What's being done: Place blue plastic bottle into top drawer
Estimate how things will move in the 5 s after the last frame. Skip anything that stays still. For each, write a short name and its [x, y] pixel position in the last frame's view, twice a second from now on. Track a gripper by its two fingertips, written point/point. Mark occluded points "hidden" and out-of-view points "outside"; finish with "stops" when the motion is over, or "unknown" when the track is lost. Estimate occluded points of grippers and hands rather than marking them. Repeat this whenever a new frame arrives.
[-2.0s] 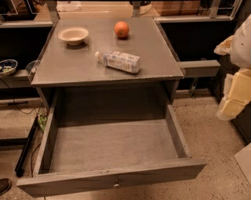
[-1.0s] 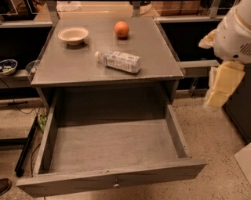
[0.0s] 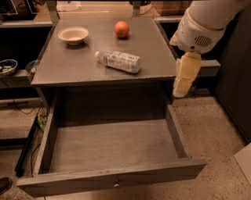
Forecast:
robot gripper: [178, 95]/[180, 75] [153, 82]/[154, 63] [149, 80]/[150, 61] [139, 76]/[140, 57] [135, 71]/[136, 53] [130, 66]/[132, 49] [125, 66]/[129, 49] [123, 69]/[126, 53] [121, 72]/[124, 55] [120, 73]/[123, 56] [120, 74]/[124, 57]

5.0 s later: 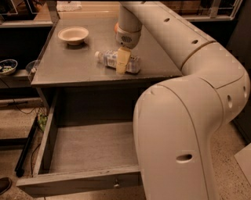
clear plastic bottle with blue label: [119, 62] [118, 62] [118, 63] [117, 63] [117, 63] [116, 64] [117, 60] [120, 56] [124, 57] [128, 66] [127, 76]
robot gripper: [120, 74]/[124, 57] [121, 74]/[125, 59] [122, 74]/[126, 60] [123, 74]/[126, 61] [123, 74]/[126, 62] [123, 74]/[126, 62] [125, 70]/[127, 58] [129, 67]/[131, 55] [134, 69]/[137, 55] [138, 79]/[141, 65] [138, 89]/[140, 75]

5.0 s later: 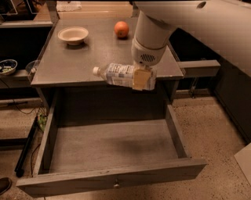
clear plastic bottle with blue label: [127, 76] [127, 82] [128, 87] [131, 94] [133, 102] [131, 111] [131, 114] [129, 116] [127, 118] [130, 124] [132, 129]
robot gripper: [138, 89]/[140, 75] [137, 95]/[139, 81] [138, 99]/[140, 86] [139, 105]/[141, 93] [141, 114]/[143, 101] [138, 123]/[142, 111] [138, 127]/[141, 114] [136, 128]/[140, 115] [133, 130]/[137, 118] [135, 135]/[140, 123] [138, 141]/[143, 129]

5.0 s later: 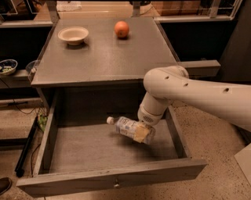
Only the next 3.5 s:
clear plastic bottle with blue label: [132, 129] [133, 136] [134, 139] [135, 143] stops
robot gripper: [138, 141]/[143, 129] [138, 148]/[144, 136] [139, 151]/[145, 139] [140, 155]/[146, 143] [140, 156]/[146, 144] [140, 156]/[146, 144] [140, 156]/[146, 144] [140, 159]/[149, 142]

